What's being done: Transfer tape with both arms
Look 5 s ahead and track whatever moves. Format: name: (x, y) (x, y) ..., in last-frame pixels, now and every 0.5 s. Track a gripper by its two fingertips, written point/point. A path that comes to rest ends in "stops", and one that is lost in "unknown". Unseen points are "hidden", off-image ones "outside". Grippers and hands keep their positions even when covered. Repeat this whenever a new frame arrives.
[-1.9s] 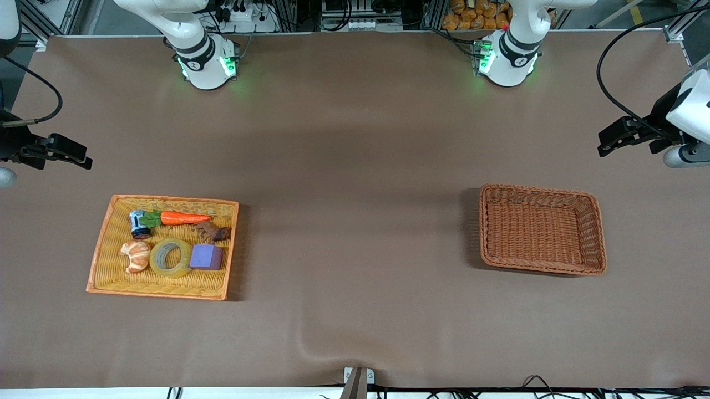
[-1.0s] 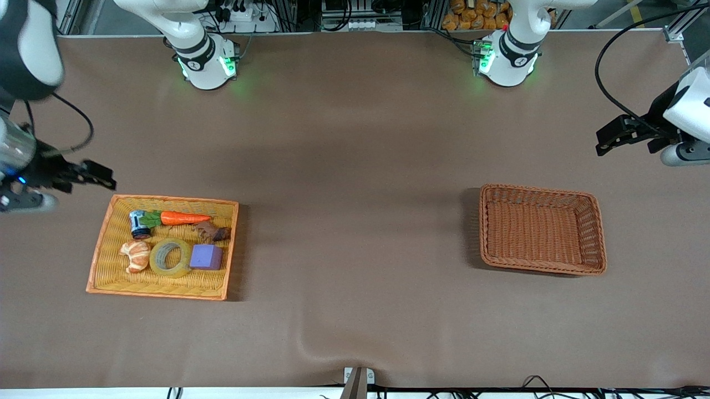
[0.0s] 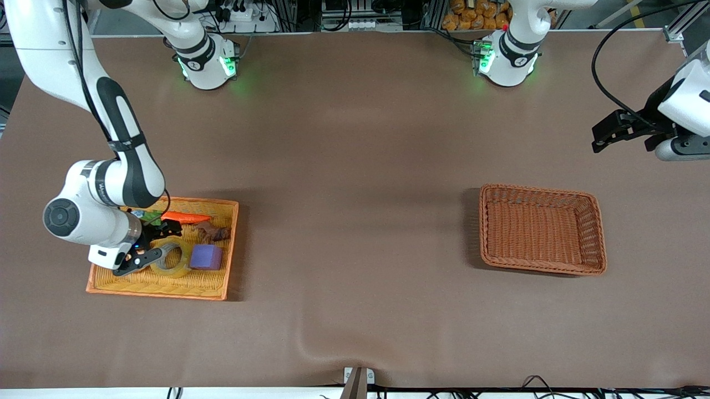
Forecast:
yellow tape roll: (171, 257) (171, 257) (169, 257) (156, 252) (215, 238) (329, 219) (344, 217) (359, 215) stops
robot's left gripper: (596, 149)/(645, 147) (597, 149)/(646, 147) (596, 151)/(644, 148) (593, 152)/(640, 149) (592, 153)/(639, 150) (591, 153)/(638, 150) (581, 155)/(629, 153) (570, 167)/(614, 164) (502, 183)/(544, 179) (424, 205)/(460, 200) (375, 208)/(406, 203)
robot's right gripper: (149, 246)/(177, 233) (167, 248)/(189, 234) (177, 246)/(184, 241) (156, 242)/(163, 238) (229, 224)/(237, 221) (353, 212)/(361, 211) (366, 213)/(373, 213) (328, 222)/(355, 223) (192, 224)/(230, 225) (98, 196)/(139, 196) (30, 161)/(74, 161)

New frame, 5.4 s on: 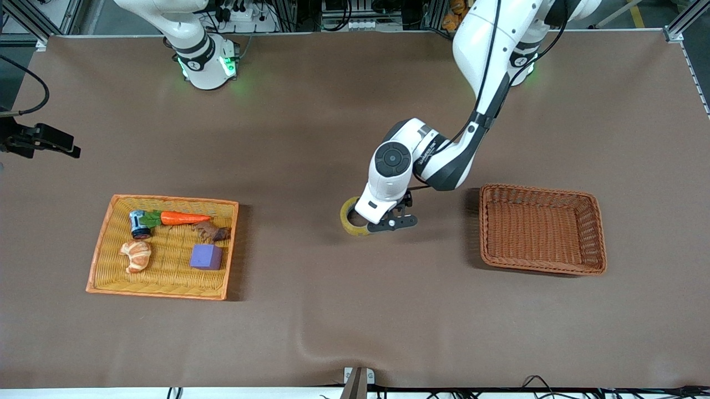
yellow tape roll: (359, 215) (359, 215) (356, 223) (412, 231) (483, 231) (525, 229) (533, 227) stops
robot's left gripper: (367, 213)/(397, 208) (360, 219)/(381, 216) (366, 222)/(373, 221) (422, 232)/(431, 231) (515, 234)/(524, 234) (539, 230)/(546, 230) (548, 229)/(557, 229) (548, 232)/(580, 233) (585, 203)/(628, 206) (611, 160)/(661, 164) (602, 136)/(650, 138)

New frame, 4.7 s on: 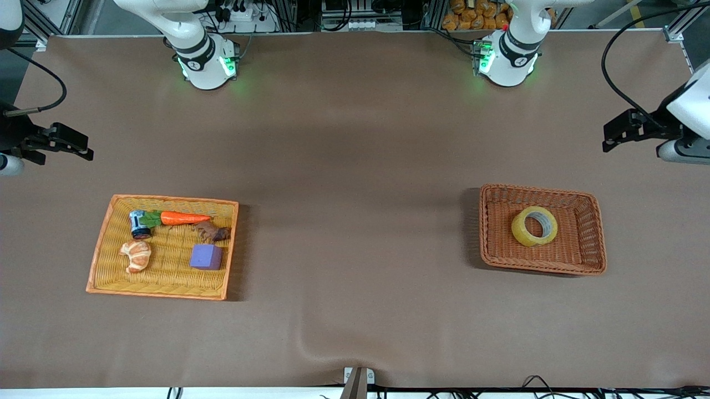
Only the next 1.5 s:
robot's left gripper: (607, 149)/(656, 153) (602, 132)/(651, 134) stops
robot's right gripper: (46, 160)/(89, 156) (37, 158)/(81, 154) (21, 153)/(68, 150) (20, 151)/(66, 148)

